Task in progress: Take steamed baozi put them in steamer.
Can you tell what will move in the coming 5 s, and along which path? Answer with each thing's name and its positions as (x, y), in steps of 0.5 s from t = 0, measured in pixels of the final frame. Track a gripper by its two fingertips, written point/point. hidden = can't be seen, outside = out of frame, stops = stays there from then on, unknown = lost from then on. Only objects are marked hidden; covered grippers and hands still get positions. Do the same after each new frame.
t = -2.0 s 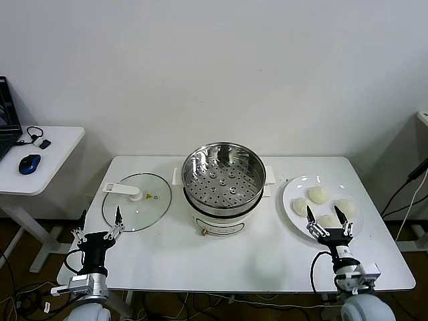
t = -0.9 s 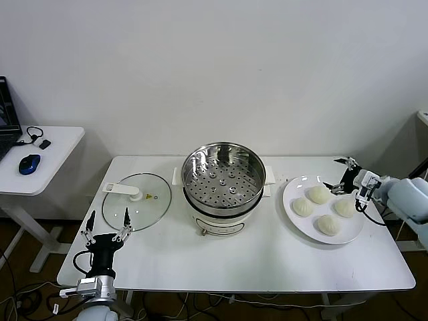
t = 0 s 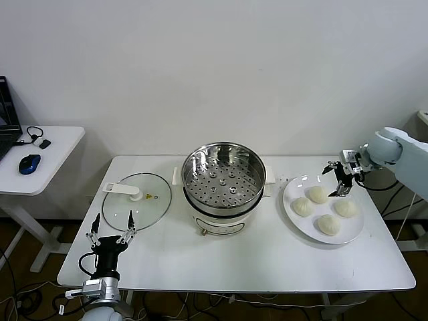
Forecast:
white baozi: (319, 195) (319, 195) (319, 195) (319, 195) (319, 195) (307, 179) (295, 163) (278, 147) (242, 148) (229, 156) (222, 159)
robot's left gripper: (99, 210)/(131, 207) (96, 213)/(127, 209) (94, 213)/(125, 210) (95, 214)/(126, 211) (94, 213)/(125, 210) (94, 212)/(125, 209) (94, 211)/(125, 208) (96, 212)/(127, 209) (93, 214)/(124, 210) (89, 215)/(121, 212) (89, 216)/(120, 212)
robot's right gripper: (324, 176)/(330, 198) (322, 174)/(330, 195) (319, 183)/(326, 202) (317, 186)/(323, 205) (316, 185)/(321, 203) (316, 183)/(320, 197) (309, 158)/(314, 172) (267, 139)/(278, 155) (229, 144)/(246, 153) (219, 156)/(236, 161) (213, 157)/(229, 162)

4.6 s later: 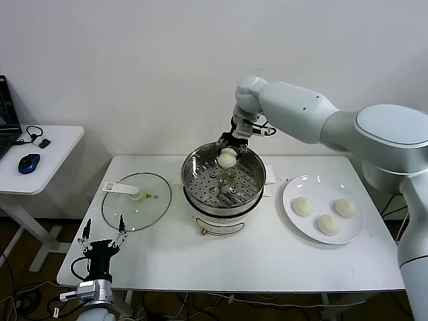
robot's right gripper: (218, 156)/(235, 161) (212, 156)/(229, 162) (211, 154)/(233, 162) (219, 142)/(242, 152) (242, 138)/(263, 154) (282, 149)/(291, 171) (304, 174)/(310, 195) (306, 188)/(312, 208) (302, 195)/(307, 215) (302, 197)/(306, 217) (303, 199)/(307, 218)

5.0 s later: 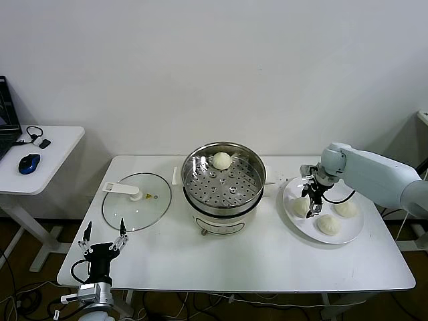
white baozi: (303, 207) (303, 203) (294, 184) (268, 160) (227, 158) (204, 169) (200, 176) (198, 179) stops
robot's right gripper: (303, 199)/(307, 218) (304, 199)/(307, 215) (296, 178)/(300, 195) (268, 151)/(273, 168) (225, 150)/(229, 167) (202, 163)/(206, 180) (199, 168)/(203, 186) (202, 163)/(207, 183) (235, 149)/(243, 170) (289, 166)/(299, 187) (322, 189)/(332, 211)

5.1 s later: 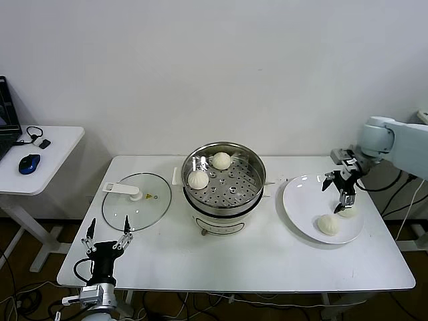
white baozi: (328, 225) (328, 225) (328, 225) (328, 225) (328, 223) (326, 220) (315, 197) (281, 161) (245, 162) (229, 175) (223, 188)
robot's right gripper: (324, 192)/(335, 214) (329, 207)/(339, 230) (328, 213)/(337, 235) (327, 213)/(335, 235) (325, 214)/(334, 236) (326, 218)/(332, 233) (312, 192)/(321, 207) (277, 154)/(290, 169) (238, 158)/(256, 169) (219, 172)/(239, 180) (213, 185)/(233, 191)

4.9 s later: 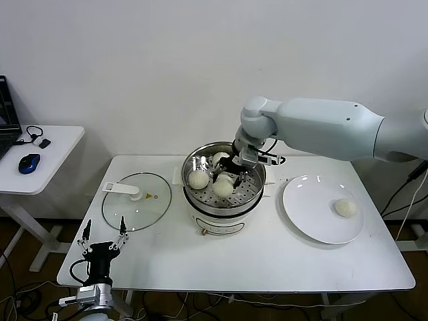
white baozi: (223, 187) (222, 195) stops
robot's left gripper: (90, 216)/(123, 213) (87, 217)/(119, 213) (86, 217)/(119, 213) (88, 216)/(121, 213) (94, 216)/(126, 213) (96, 217)/(128, 215) (98, 220)/(129, 218) stops
robot's right gripper: (214, 182)/(234, 189) (212, 191)/(233, 197) (210, 189)/(235, 196) (225, 174)/(250, 184) (266, 162)/(284, 181) (311, 174)/(326, 195) (338, 185)/(351, 207) (346, 191)/(358, 212) (348, 195)/(358, 215) (345, 198)/(354, 218) (345, 202)/(351, 217)

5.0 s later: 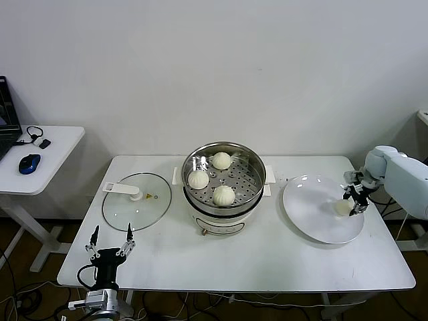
white baozi: (345, 207) (339, 194) (311, 170) (274, 164) (257, 169) (241, 174) stops
robot's left gripper: (98, 222)/(130, 220) (98, 220)/(130, 218) (100, 217)/(131, 215) (99, 214)/(131, 212) (95, 215)/(127, 212) (90, 216)/(122, 213) (87, 217)/(120, 214) (86, 216)/(119, 212) (86, 214)/(119, 211) (88, 213)/(122, 210) (92, 213)/(125, 211)
robot's right gripper: (345, 202)/(351, 217) (343, 193)/(349, 207) (316, 163)/(323, 179) (274, 158)/(280, 176) (250, 162)/(255, 179) (243, 168)/(247, 184) (244, 169)/(248, 185) (242, 164)/(246, 185) (242, 147)/(242, 169) (246, 133)/(237, 156) (266, 127)/(246, 145)

